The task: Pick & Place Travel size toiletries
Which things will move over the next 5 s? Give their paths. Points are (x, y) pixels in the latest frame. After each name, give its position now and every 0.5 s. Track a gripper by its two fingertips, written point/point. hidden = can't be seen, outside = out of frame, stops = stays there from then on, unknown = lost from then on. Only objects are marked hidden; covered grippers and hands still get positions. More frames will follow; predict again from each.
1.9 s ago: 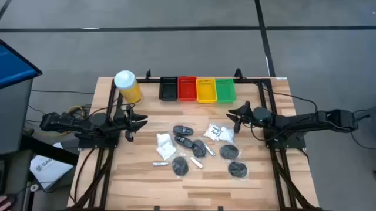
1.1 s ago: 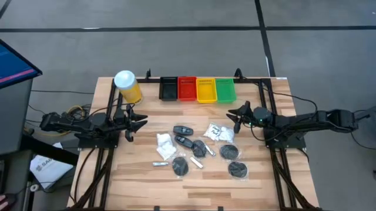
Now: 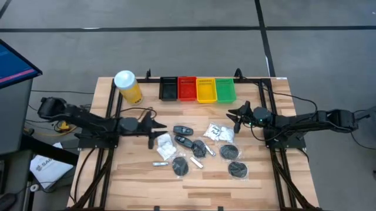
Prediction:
robot's left gripper: (168, 127)/(169, 131) (178, 126)/(178, 130) (178, 123)/(179, 130) (181, 123)/(181, 132) (180, 124)/(180, 133) (180, 125)/(180, 134) (180, 125)/(180, 134) (180, 126)/(180, 135) (181, 127)/(181, 134) (181, 127)/(181, 134) (183, 122)/(183, 130)

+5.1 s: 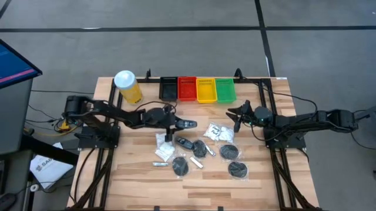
robot's right gripper: (225, 112)/(227, 109) (224, 112)/(225, 108) (210, 119)/(211, 115) (199, 122)/(200, 114) (197, 123)/(199, 111) (188, 127)/(190, 114) (179, 129)/(181, 115) stops

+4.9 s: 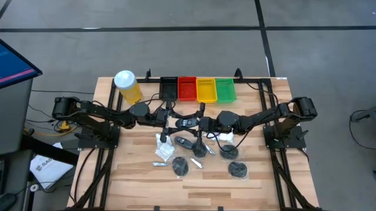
dark grey toiletry bottle: (187, 123) (187, 122) (194, 120) (201, 112) (212, 100) (220, 90) (224, 88) stops
robot's right gripper: (180, 127)/(181, 118) (180, 126)/(181, 117) (187, 125)/(188, 117) (192, 114)/(194, 106) (202, 94)/(206, 89) (213, 86)/(218, 83) (218, 84)/(223, 82) stops

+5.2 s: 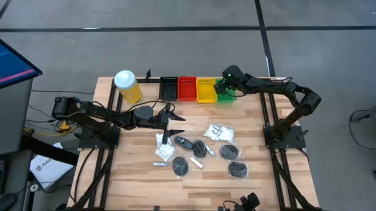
clear bag of white items: (226, 134) (226, 134) (226, 134) (226, 134) (226, 134) (226, 134) (225, 134) (223, 134) (221, 134) (214, 125) (206, 117)
robot's right gripper: (218, 83)/(225, 80) (218, 87)/(224, 83) (215, 109)/(220, 103) (218, 121)/(223, 116) (219, 125)/(225, 120) (219, 129)/(224, 124) (218, 131)/(223, 126) (219, 128)/(219, 128) (216, 128)/(216, 128) (205, 123)/(205, 123) (200, 112)/(200, 112)

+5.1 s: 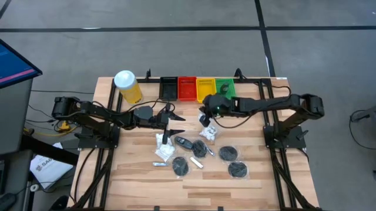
clear bag of white items: (205, 115) (204, 98) (203, 88) (203, 82) (206, 81) stops
robot's right gripper: (200, 108)/(200, 108) (202, 92)/(202, 92) (201, 81)/(201, 81) (202, 75)/(202, 75) (205, 73)/(205, 72) (205, 73)/(206, 72) (204, 74)/(207, 72) (202, 79)/(207, 75) (197, 98)/(201, 93) (197, 120)/(199, 115) (200, 133)/(201, 128)

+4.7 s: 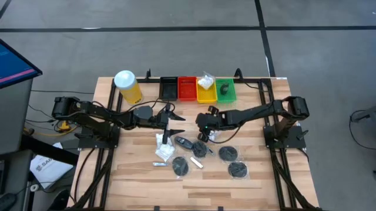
wrapped black round pad: (199, 149) (199, 149) (199, 149) (199, 149) (199, 149) (199, 149) (198, 148) (196, 148) (195, 143) (196, 131) (197, 120)
robot's right gripper: (199, 127)/(201, 122) (202, 134)/(204, 129) (206, 142)/(207, 138) (208, 150)/(209, 146) (208, 151)/(209, 147) (208, 151)/(209, 147) (207, 151)/(208, 147) (204, 150)/(205, 147) (203, 148)/(203, 148) (204, 138)/(204, 138) (203, 120)/(203, 120)

